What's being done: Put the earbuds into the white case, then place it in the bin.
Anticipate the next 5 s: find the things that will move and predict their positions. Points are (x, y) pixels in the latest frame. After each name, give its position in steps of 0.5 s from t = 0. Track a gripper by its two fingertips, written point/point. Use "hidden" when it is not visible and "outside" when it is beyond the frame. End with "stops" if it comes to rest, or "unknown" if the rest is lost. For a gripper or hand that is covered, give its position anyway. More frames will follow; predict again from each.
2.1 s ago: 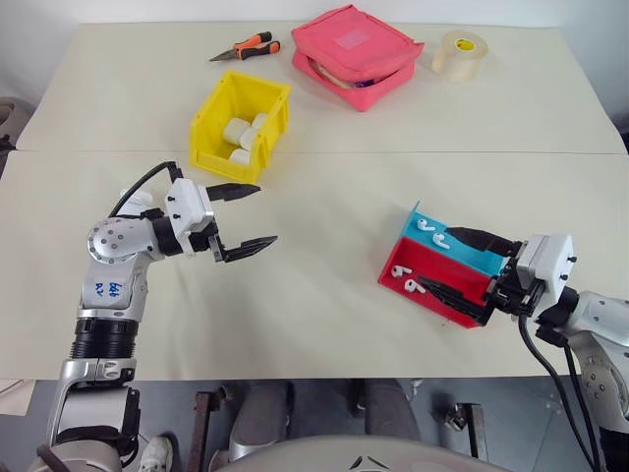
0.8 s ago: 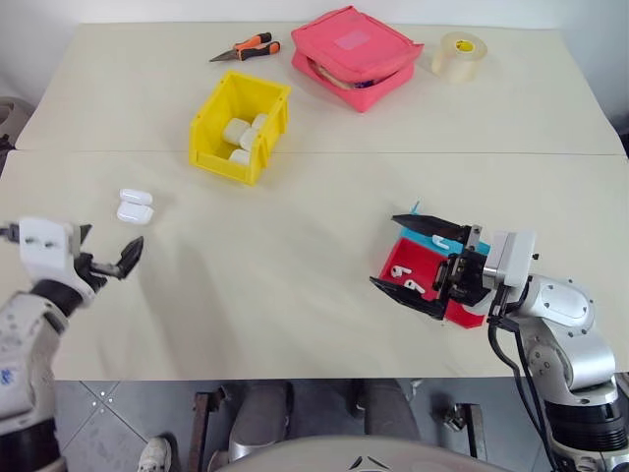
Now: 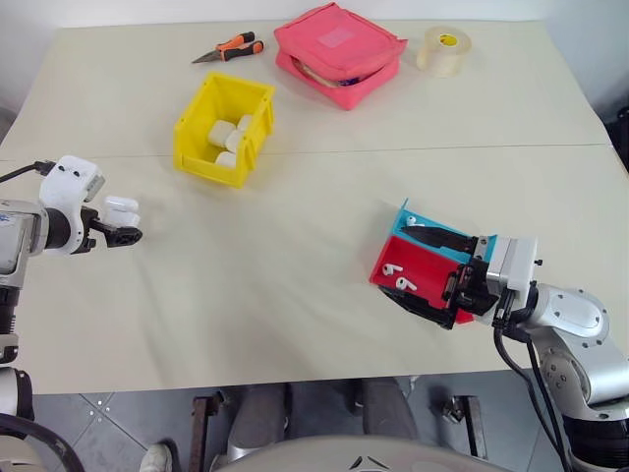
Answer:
white earbud case: (121, 211) (127, 210) (133, 210) (133, 210) (134, 210) (137, 208) (136, 210) (132, 216) (136, 216) (140, 214) (144, 208)
left gripper: (114, 224)/(143, 234) (119, 227)/(143, 234) (122, 230)/(143, 236) (126, 225)/(147, 231) (144, 211)/(158, 216) (150, 210)/(166, 215) (148, 214)/(163, 217) (142, 227)/(157, 230) (144, 228)/(158, 231) stops

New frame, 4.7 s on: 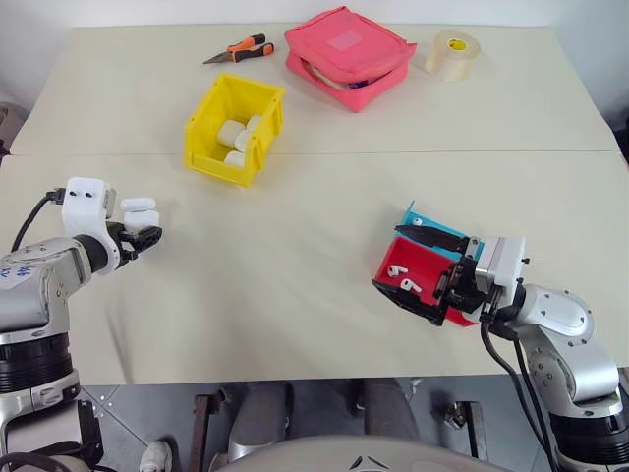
white earbud case: (140, 213) (147, 205) (147, 204) (148, 202) (150, 202) (152, 201) (144, 215) (133, 233) (125, 248) stops
left gripper: (147, 230)/(162, 230) (147, 225)/(153, 228) (154, 217)/(165, 218) (159, 213)/(174, 213) (164, 210)/(179, 209) (169, 207)/(185, 205) (158, 223)/(174, 222) (146, 242)/(163, 243) (136, 258)/(153, 261) stops

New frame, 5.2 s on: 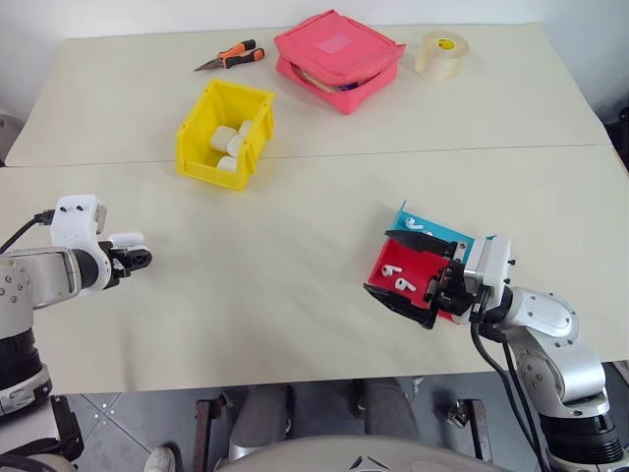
white earbud case: (128, 247) (188, 202) (316, 209) (385, 239) (376, 247) (372, 248) (372, 251) (371, 251) (371, 251) (366, 247) (361, 243)
white earbud: (404, 284) (408, 286) (412, 287) (415, 288) (419, 289) (422, 289) (421, 289) (422, 289) (419, 286) (398, 256) (376, 225)
white earbud: (429, 237) hidden (439, 241) (441, 242) (443, 242) hidden hidden hidden hidden hidden (439, 239)
left gripper: (138, 253)/(151, 257) (181, 206)/(214, 213) (306, 200)/(334, 234) (375, 219)/(399, 271) (368, 228)/(388, 278) (365, 229)/(384, 277) (364, 232)/(384, 280) (364, 231)/(384, 280) (363, 232)/(383, 281) (359, 229)/(377, 278) (355, 226)/(371, 275)
right gripper: (384, 233)/(363, 284) (398, 231)/(376, 284) (453, 240)/(422, 291) (498, 278)/(464, 323) (451, 269)/(424, 315) (430, 273)/(409, 307) (426, 279)/(410, 299) (424, 283)/(411, 298) (419, 281)/(410, 294) (398, 248)/(388, 262) (377, 215)/(366, 229)

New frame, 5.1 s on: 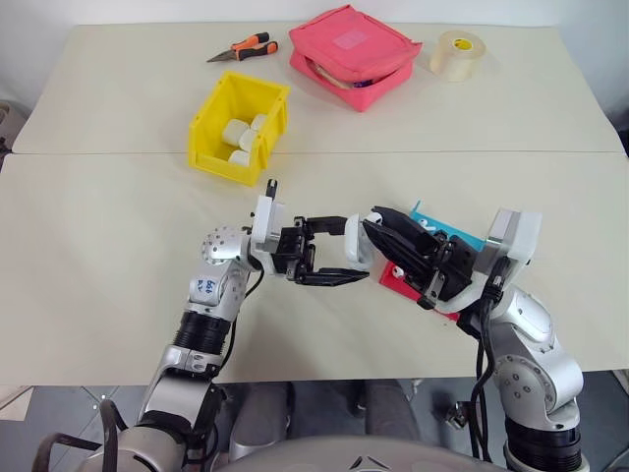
white earbud case: (360, 242) (361, 242) (360, 237) (357, 229) (357, 235) (357, 240) (362, 241) (364, 238) (363, 237) stops
white earbud: (371, 219) (368, 220) (367, 220) (363, 218) (363, 224) (362, 230) (367, 230) (369, 228) (368, 227) stops
white earbud: (439, 239) hidden hidden hidden hidden (442, 240) (442, 240) (443, 239) (444, 240) (444, 239) (428, 233)
left gripper: (354, 225)/(370, 274) (355, 227)/(372, 274) (353, 221)/(372, 267) (350, 213)/(369, 259) (350, 218)/(369, 264) (351, 222)/(368, 269) (354, 223)/(373, 270) (357, 222)/(375, 268) (356, 222)/(375, 267) stops
right gripper: (372, 208)/(362, 222) (369, 209)/(358, 222) (375, 208)/(363, 225) (398, 205)/(381, 231) (434, 209)/(412, 239) (469, 213)/(443, 247) (468, 212)/(444, 248) (446, 220)/(436, 247) (440, 228)/(437, 246) (440, 232)/(437, 245) (425, 228)/(421, 238)

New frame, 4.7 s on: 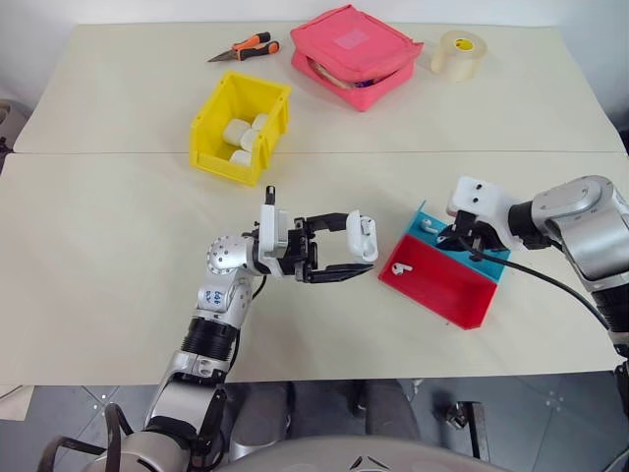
white earbud case: (362, 236) (364, 231) (365, 225) (366, 221) (364, 217) (362, 213) (348, 227) (350, 243) (338, 244) (254, 195) (218, 97)
white earbud: (367, 225) (368, 220) (370, 214) (371, 210) (369, 206) (367, 201) (355, 217) hidden hidden hidden hidden
white earbud: (443, 238) (417, 230) (391, 223) (374, 219) (374, 221) (374, 223) (357, 235) hidden hidden hidden hidden
left gripper: (355, 221)/(374, 265) (357, 216)/(376, 261) (359, 211)/(378, 256) (360, 208)/(379, 251) (357, 204)/(375, 246) (353, 199)/(372, 241) (345, 212)/(354, 252) (350, 225)/(353, 265) (337, 226)/(343, 266) (246, 190)/(269, 210) (208, 102)/(238, 104)
right gripper: (438, 234)/(435, 244) (416, 224)/(412, 234) (393, 214)/(389, 224) (378, 207)/(373, 218) (378, 211)/(370, 224) (378, 216)/(367, 230) (389, 223)/(382, 235) (373, 232)/(371, 237) (408, 230)/(399, 243) (443, 207)/(411, 245) (436, 196)/(396, 240)

